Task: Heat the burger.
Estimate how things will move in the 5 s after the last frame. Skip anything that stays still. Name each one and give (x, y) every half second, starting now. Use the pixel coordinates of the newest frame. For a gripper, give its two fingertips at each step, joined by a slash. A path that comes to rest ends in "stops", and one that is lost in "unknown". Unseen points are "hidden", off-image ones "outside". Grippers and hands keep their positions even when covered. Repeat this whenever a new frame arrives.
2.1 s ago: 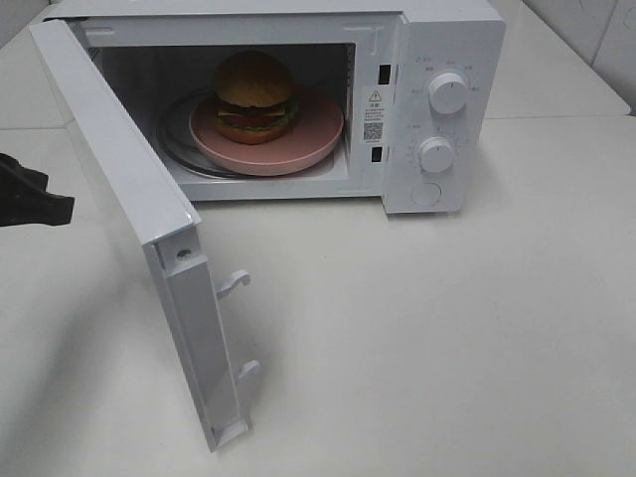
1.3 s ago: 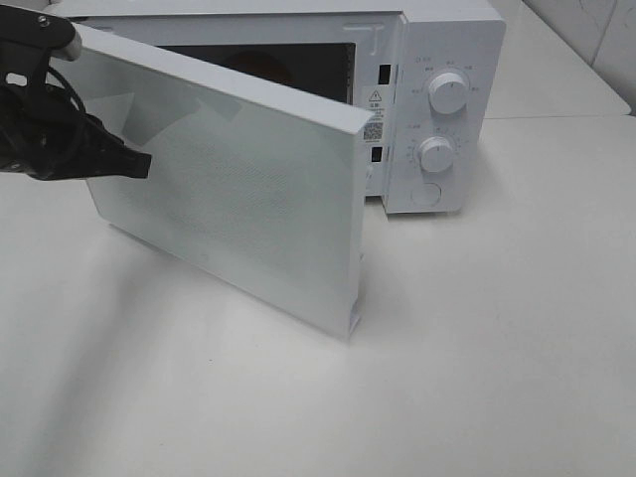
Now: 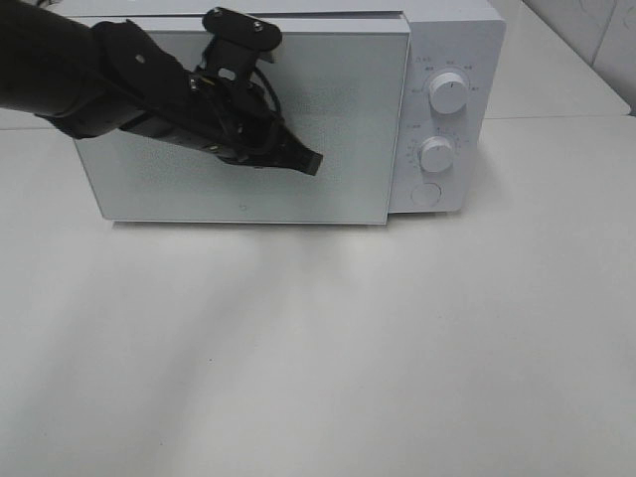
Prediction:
left gripper: (308, 163)/(290, 149) (322, 173)/(307, 163) (328, 183)/(317, 177) (332, 189)/(322, 185) outside outside outside outside outside outside outside

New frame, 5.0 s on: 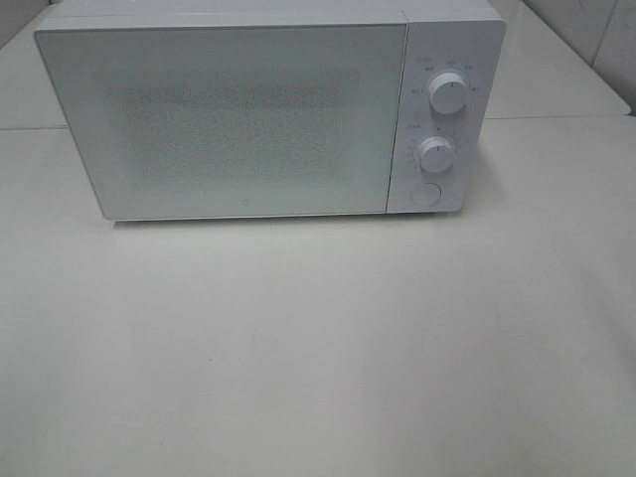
right gripper: outside (602, 93)/(624, 69) (548, 86)/(592, 60) (503, 101)/(539, 82) (418, 128)/(462, 117) (408, 160)/(466, 153) (416, 178)/(470, 175) (415, 156)/(466, 155) (414, 147)/(464, 149) (413, 152)/(463, 153) (409, 137)/(461, 140)

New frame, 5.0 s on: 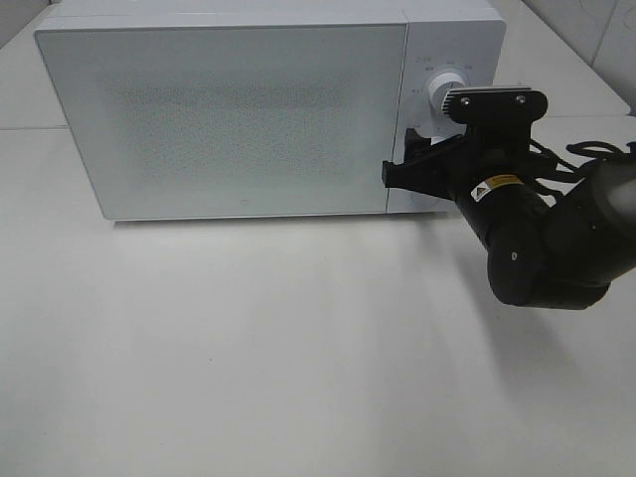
right gripper: (409, 137)/(461, 140) (410, 158)/(460, 158) (417, 157)/(454, 157) (419, 152)/(453, 160) (426, 144)/(445, 167) (434, 138)/(435, 174) (434, 136)/(435, 177) (419, 129)/(433, 183) (369, 151)/(405, 151) (376, 201)/(409, 189) (398, 224)/(433, 218)

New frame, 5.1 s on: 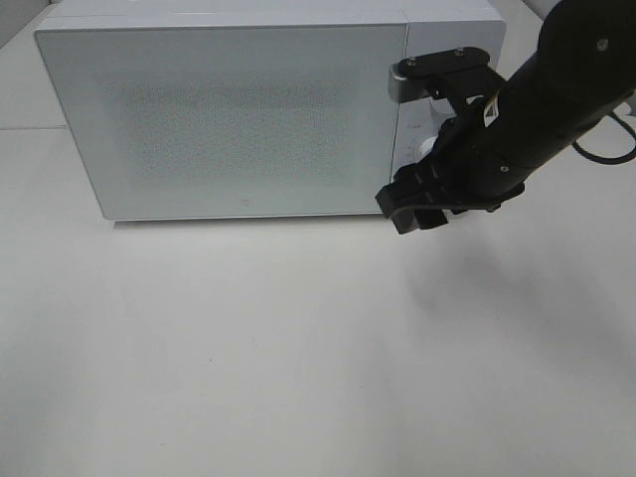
right gripper: (402, 229)/(437, 224) (491, 215)/(543, 216) (568, 204)/(634, 209) outside outside outside outside outside outside outside outside

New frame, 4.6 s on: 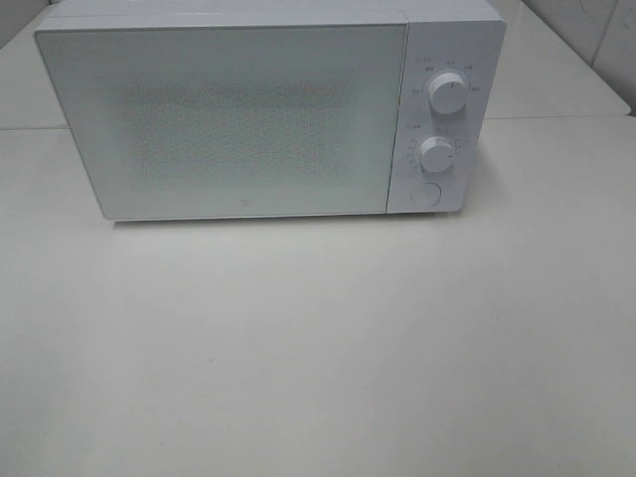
right gripper: outside outside outside (590, 120)/(613, 102) (524, 121)/(548, 94) (433, 147)/(448, 120) (381, 182)/(390, 166) (372, 201)/(380, 194) (411, 192)/(418, 192) (432, 195)/(435, 201) (428, 195)/(431, 201)

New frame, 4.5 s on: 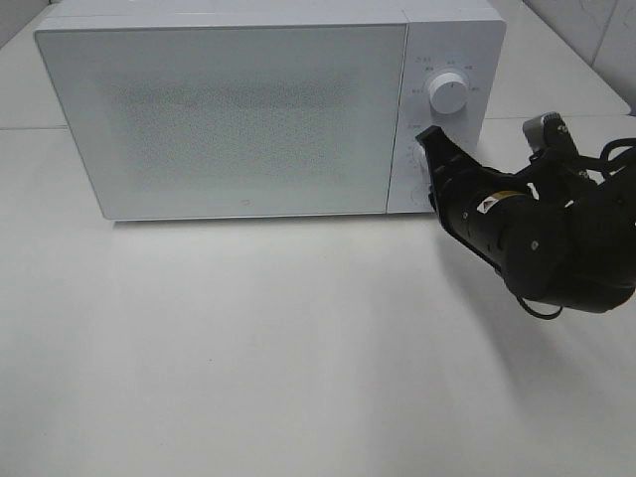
white microwave door: (236, 121) (236, 121) (236, 121) (236, 121) (236, 121) (236, 121) (228, 141) (204, 183) (164, 207) (138, 217) (138, 217)
right gripper: (432, 195)/(435, 201) (428, 195)/(431, 201) (423, 195)/(426, 202) (420, 195)/(423, 202) (422, 194)/(424, 200) (424, 192)/(426, 198) (424, 192)/(426, 198) (424, 192)/(426, 198) (417, 190)/(420, 196) (399, 183)/(403, 189) (368, 191)/(376, 184)

